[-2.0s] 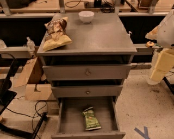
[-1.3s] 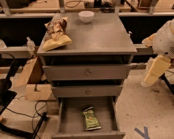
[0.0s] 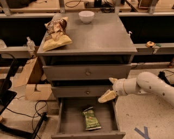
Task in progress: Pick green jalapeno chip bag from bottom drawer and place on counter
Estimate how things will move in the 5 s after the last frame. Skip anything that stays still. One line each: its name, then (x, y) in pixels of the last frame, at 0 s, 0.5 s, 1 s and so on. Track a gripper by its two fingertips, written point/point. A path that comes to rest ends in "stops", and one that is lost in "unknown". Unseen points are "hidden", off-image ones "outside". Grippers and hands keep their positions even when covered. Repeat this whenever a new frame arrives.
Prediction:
robot gripper: (99, 101)/(109, 79) (98, 101)/(109, 80) (94, 111)/(105, 90) (93, 118)/(104, 98) (93, 126)/(102, 106) (91, 130)/(101, 110) (88, 126)/(98, 108) (88, 124)/(96, 107) (84, 125)/(93, 109) (83, 126)/(90, 110) (83, 125)/(89, 112)

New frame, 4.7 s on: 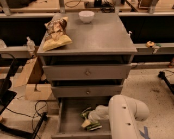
green jalapeno chip bag: (91, 119) (91, 120) (91, 120) (94, 120) (103, 115) (115, 108) (122, 104) (126, 99) (126, 81) (125, 57) (124, 34)
robot gripper: (82, 126)/(89, 111) (83, 124)/(89, 113) (85, 122)/(88, 115) (88, 120)/(90, 115) (97, 115)/(99, 109) (110, 108)/(112, 102) (117, 104)/(119, 97) (120, 99)/(122, 92) (119, 81)/(121, 73) (117, 58)/(119, 49) (115, 35)/(117, 24)

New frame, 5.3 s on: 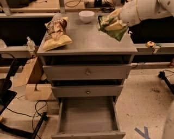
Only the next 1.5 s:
green jalapeno chip bag: (113, 27) (108, 19) (107, 15) (106, 16)
robot gripper: (105, 29)/(107, 18) (101, 20)/(103, 9) (100, 17)/(103, 7) (99, 17)/(102, 7)

